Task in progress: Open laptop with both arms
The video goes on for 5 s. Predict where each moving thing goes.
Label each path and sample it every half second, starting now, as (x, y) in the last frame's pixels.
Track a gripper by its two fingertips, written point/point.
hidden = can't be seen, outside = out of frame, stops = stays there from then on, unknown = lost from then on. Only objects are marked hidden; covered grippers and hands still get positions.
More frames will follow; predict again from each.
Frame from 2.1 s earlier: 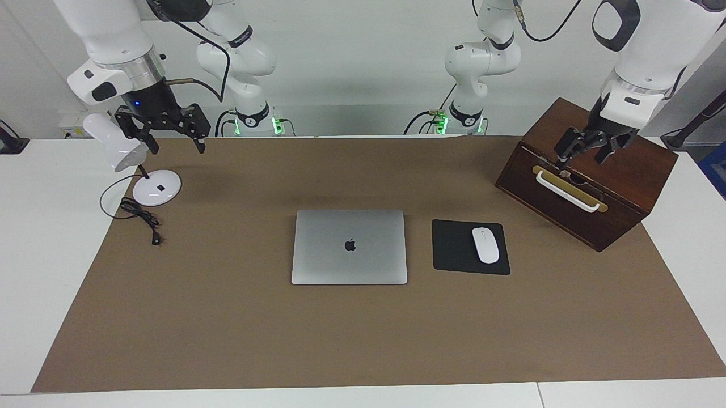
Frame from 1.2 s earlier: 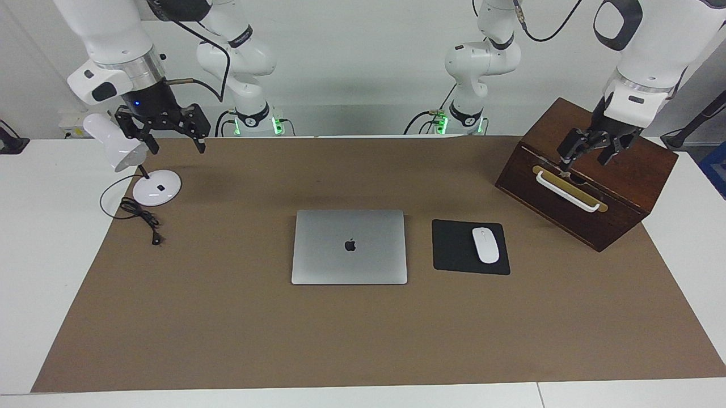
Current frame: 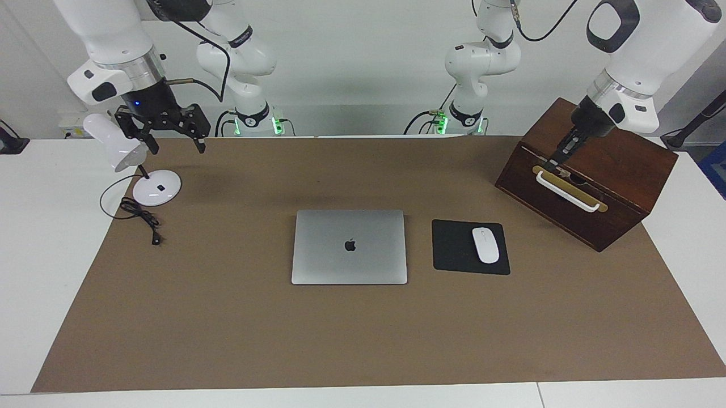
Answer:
robot's left gripper: (550, 168)/(550, 168) (524, 176)/(524, 176) (497, 173)/(497, 173) (475, 184)/(475, 184) (445, 194)/(444, 194) (428, 193)/(428, 193) (417, 193)/(416, 193) (417, 207)/(416, 207) (415, 215)/(415, 214) (409, 218)/(409, 218) (403, 221)/(403, 221)
robot's right gripper: (158, 151)/(201, 151) (158, 151)/(201, 151) (162, 153)/(205, 151) (201, 160)/(245, 154) (257, 170)/(297, 156) (279, 179)/(313, 162) (291, 185)/(318, 168) (315, 191)/(330, 174) (330, 202)/(338, 186) (336, 214)/(343, 197) (346, 216)/(351, 199)

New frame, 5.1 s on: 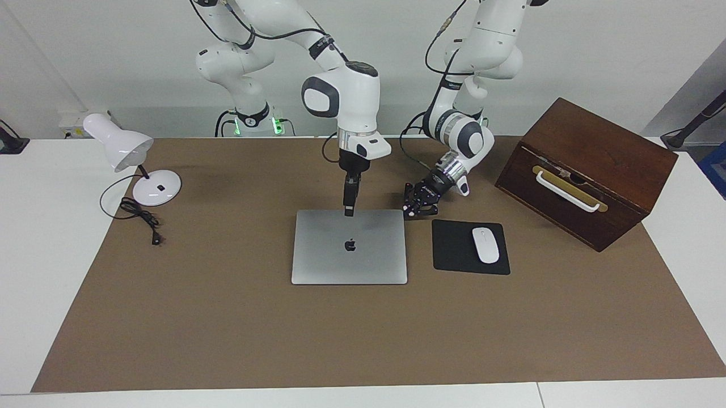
robot's right gripper: (348, 216)/(353, 198) (352, 217)/(354, 199) (355, 216)/(356, 198) (355, 217)/(356, 199) (358, 224)/(357, 206) (357, 226)/(356, 209) (357, 229)/(354, 212) (356, 231)/(353, 214) stops

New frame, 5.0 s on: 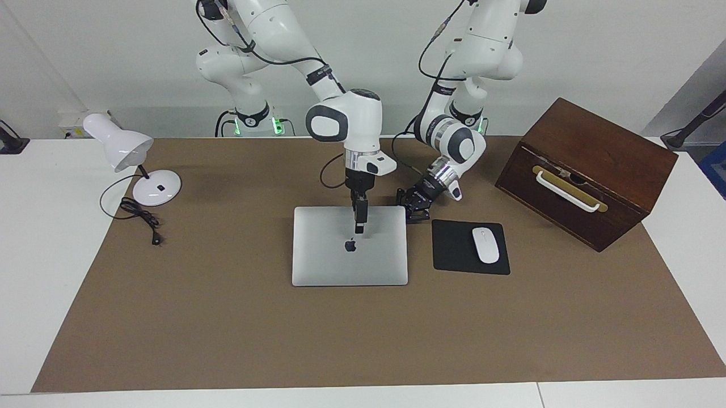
robot's right gripper: (360, 233)/(356, 218) (360, 238)/(356, 223) (359, 239)/(356, 223) (360, 238)/(357, 223) (360, 239)/(357, 224) (360, 239)/(357, 225) (360, 240)/(357, 226) (360, 242)/(357, 229) (362, 244)/(358, 232) (362, 246)/(357, 234) (360, 248)/(355, 237)

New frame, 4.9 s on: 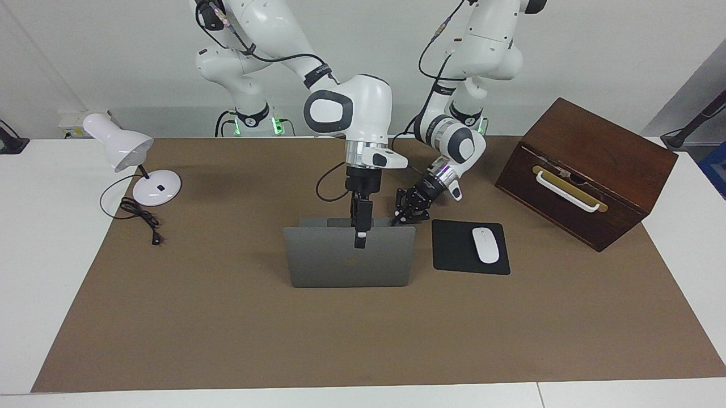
robot's left gripper: (394, 227)/(394, 226) (394, 227)/(394, 226) (394, 227)/(394, 226) (394, 227)/(394, 226) (394, 227)/(394, 226) (394, 227)/(394, 226) (396, 228)/(395, 228) (399, 235)/(399, 234) (403, 237)/(403, 237) (417, 244)/(417, 243) (441, 252)/(441, 252)
robot's right gripper: (359, 248)/(355, 237) (360, 249)/(355, 238) (362, 250)/(355, 241) (363, 250)/(355, 242) (353, 252)/(350, 242) (343, 239)/(347, 227) (343, 207)/(351, 197) (320, 171)/(339, 161) (277, 164)/(312, 151) (241, 165)/(286, 152) (211, 158)/(258, 149)

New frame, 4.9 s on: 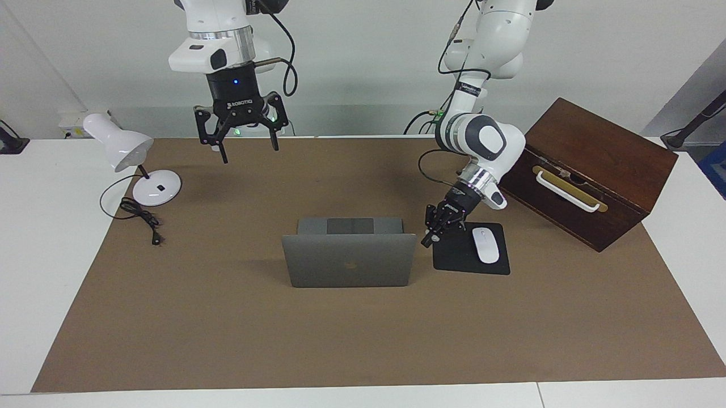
robot's left gripper: (434, 250)/(434, 250) (473, 259)/(472, 259) (498, 262)/(498, 262) (533, 254)/(533, 254) (552, 226)/(552, 225) (557, 168)/(557, 168) (557, 145)/(560, 144) (554, 157)/(577, 147) (554, 171)/(580, 160) (545, 154)/(574, 145) (550, 155)/(579, 147)
robot's right gripper: (218, 159)/(265, 149) (188, 155)/(234, 149) (170, 153)/(215, 150) (160, 153)/(203, 152) stops

